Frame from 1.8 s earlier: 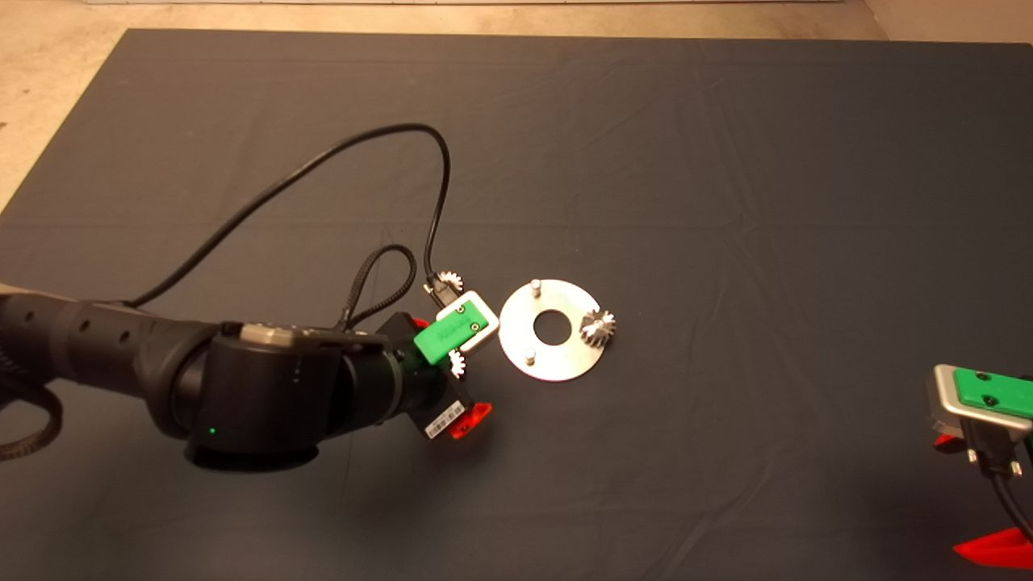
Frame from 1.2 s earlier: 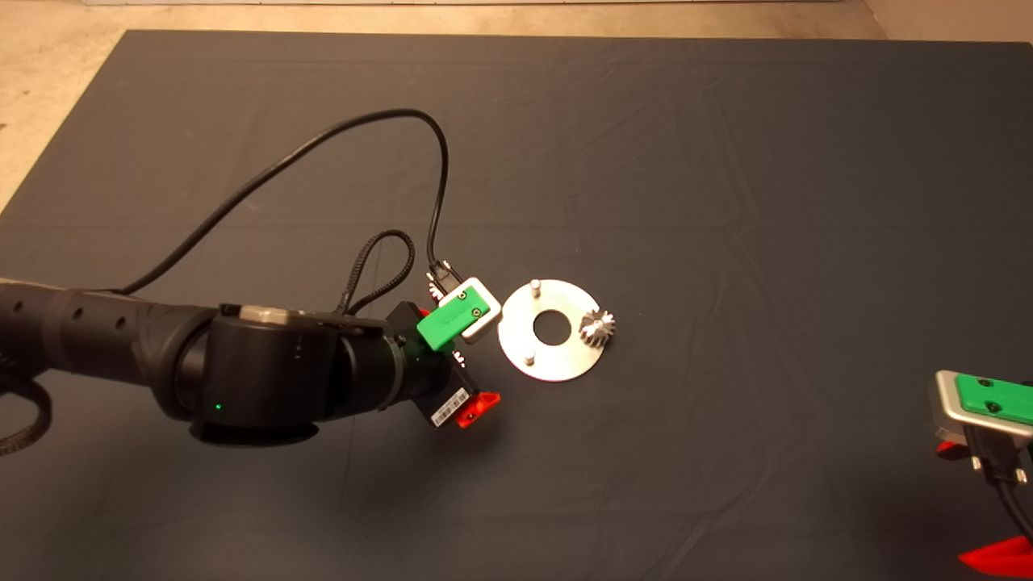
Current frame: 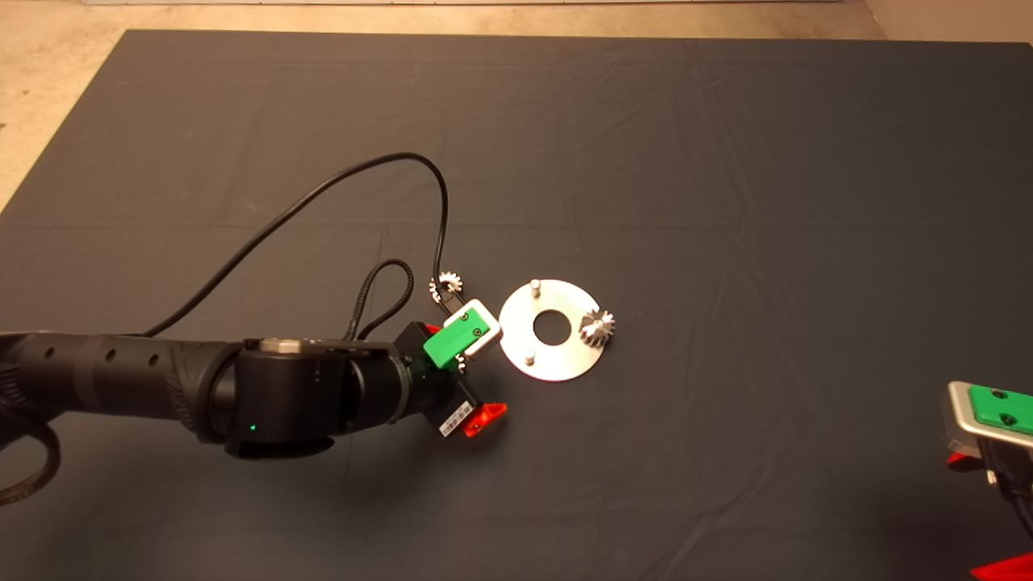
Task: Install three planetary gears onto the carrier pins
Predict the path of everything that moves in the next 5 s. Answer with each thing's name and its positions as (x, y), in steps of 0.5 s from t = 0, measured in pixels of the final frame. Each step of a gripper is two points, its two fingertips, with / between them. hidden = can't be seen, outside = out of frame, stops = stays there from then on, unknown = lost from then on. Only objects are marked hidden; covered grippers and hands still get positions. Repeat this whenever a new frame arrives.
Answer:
robot's left gripper: (451, 345)/(498, 403) (441, 341)/(484, 400) (438, 361)/(474, 426) (432, 355)/(465, 418) (438, 335)/(469, 395) (435, 330)/(463, 387) (440, 333)/(464, 385) (442, 336)/(464, 384) (444, 345)/(464, 386) (448, 367)/(465, 403) (452, 371)/(466, 404)
robot's right gripper: (986, 570)/(961, 475) (990, 571)/(966, 476) (991, 572)/(967, 476) (994, 573)/(971, 478) (998, 576)/(975, 481) (1000, 576)/(976, 481) (1001, 577)/(978, 482) (1002, 578)/(979, 482) (1002, 577)/(979, 482) (1006, 578)/(984, 483) outside/(985, 488)

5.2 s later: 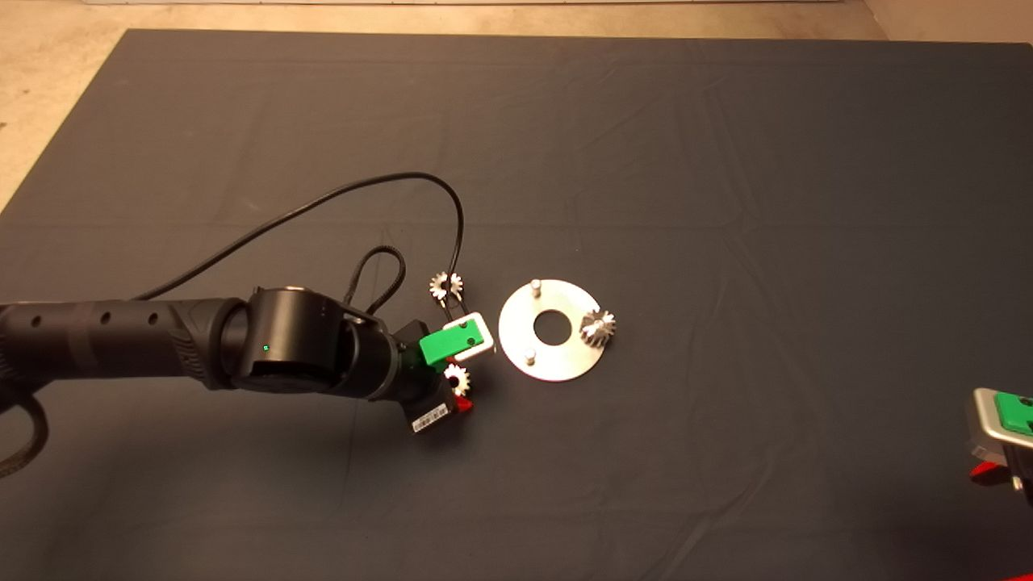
small silver gear: (454, 381) (456, 382) (457, 382) (463, 379) (480, 369) (502, 357) (521, 349) (528, 347) (535, 346) (540, 349) (543, 352)
robot's left gripper: (453, 372)/(465, 402) (454, 375)/(465, 400) (457, 376)/(466, 398) (460, 376)/(468, 397) (488, 364)/(495, 385) (499, 356)/(506, 377) (522, 354)/(530, 375) (526, 348)/(534, 369) (532, 343)/(541, 363) (540, 346)/(549, 365) (542, 344)/(550, 364)

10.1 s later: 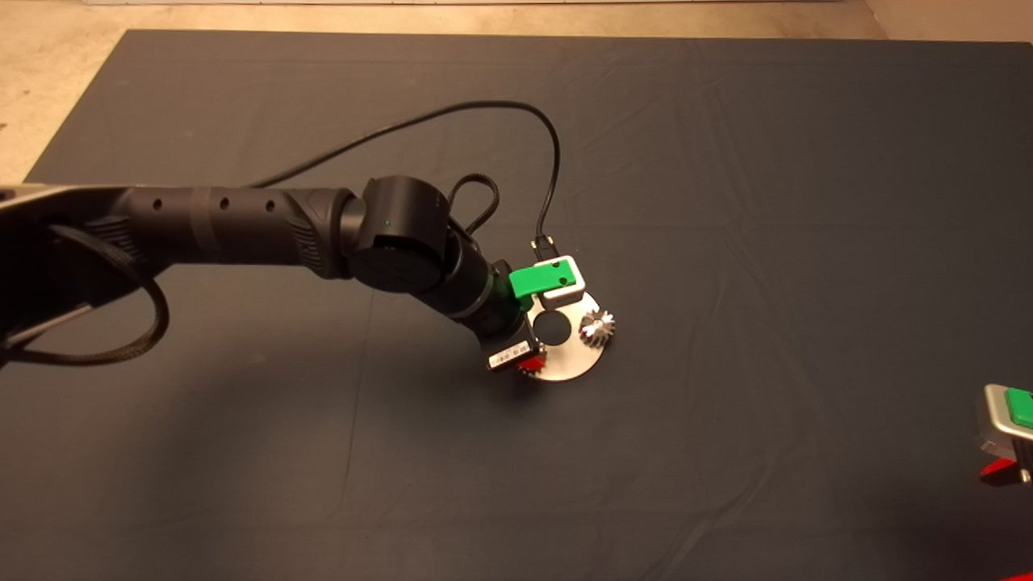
robot's left gripper: (524, 322)/(538, 360) (477, 282)/(493, 320) (455, 261)/(470, 296) (453, 261)/(468, 295) (448, 266)/(463, 301) (447, 277)/(462, 310) (450, 276)/(464, 310) (446, 272)/(461, 304) stops

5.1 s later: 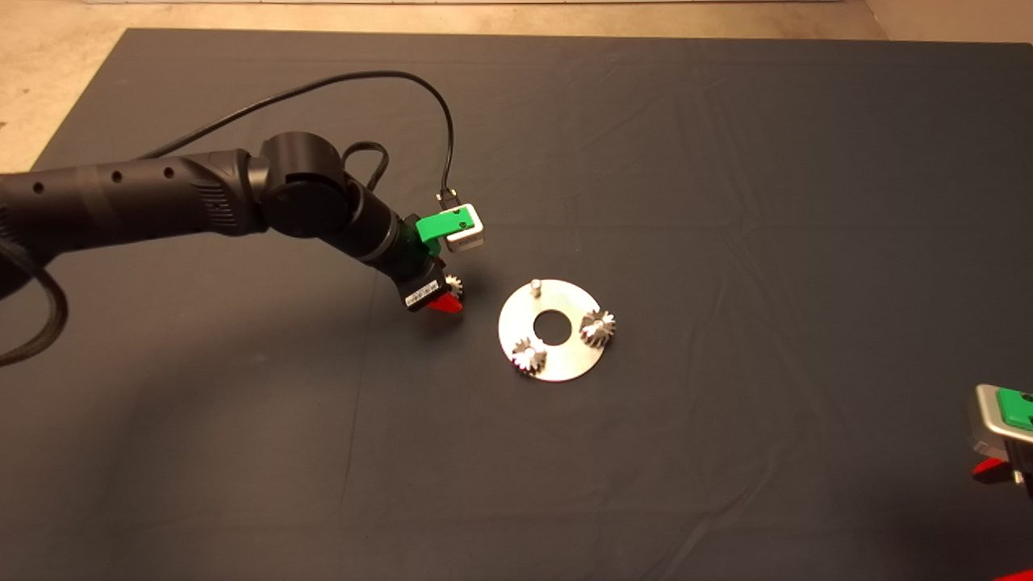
small silver gear: (446, 287) (446, 289) (449, 295) (450, 297) (450, 297) (452, 304) (458, 321) (456, 328) (485, 328) (505, 293) (498, 277)
robot's left gripper: (443, 272)/(456, 304) (446, 283)/(459, 315) (451, 289)/(464, 317) (453, 291)/(463, 314) (454, 292)/(462, 311) (456, 301)/(463, 318) (463, 318)/(468, 333) (460, 325)/(464, 339) (499, 328)/(503, 341) (511, 290)/(515, 302) (500, 269)/(503, 281)
robot's right gripper: (1011, 579)/(988, 486) (1011, 579)/(988, 486) (1011, 579)/(988, 486) outside/(989, 486) outside/(989, 486) outside/(989, 487) outside/(989, 487) outside/(1015, 495) outside/(1017, 496) outside/(1024, 497) outside/(1017, 492)

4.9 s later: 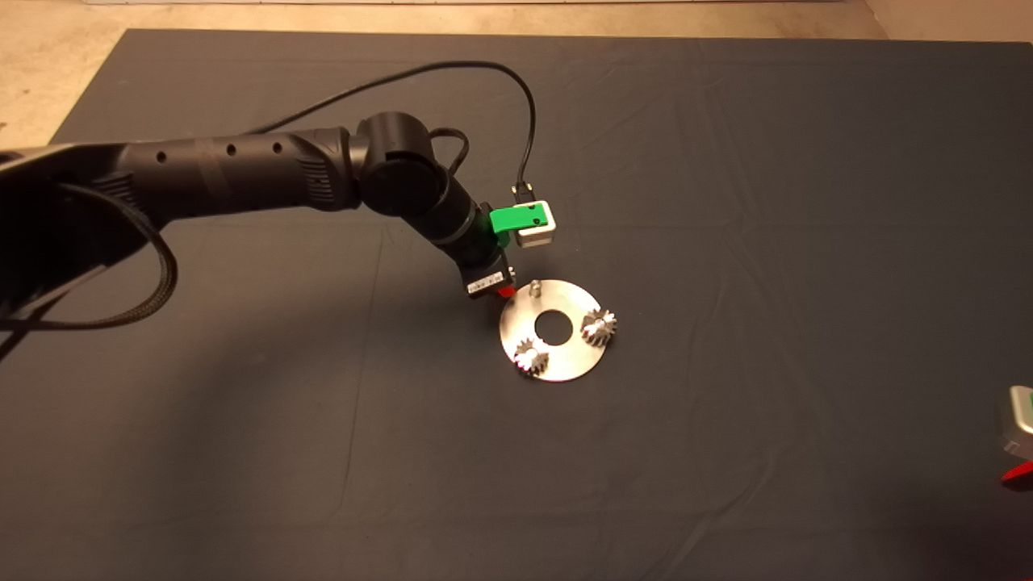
small silver gear: (500, 278) (485, 272) (513, 258) (530, 265) (544, 272) (543, 278) (539, 277) (539, 276) (541, 283) stops
robot's left gripper: (504, 272)/(507, 284) (490, 260)/(493, 272) (518, 250)/(521, 262) (532, 255)/(537, 267) (554, 259)/(558, 272) (550, 261)/(555, 273) (546, 267)/(550, 278) (548, 264)/(552, 275) (549, 273)/(552, 284) stops

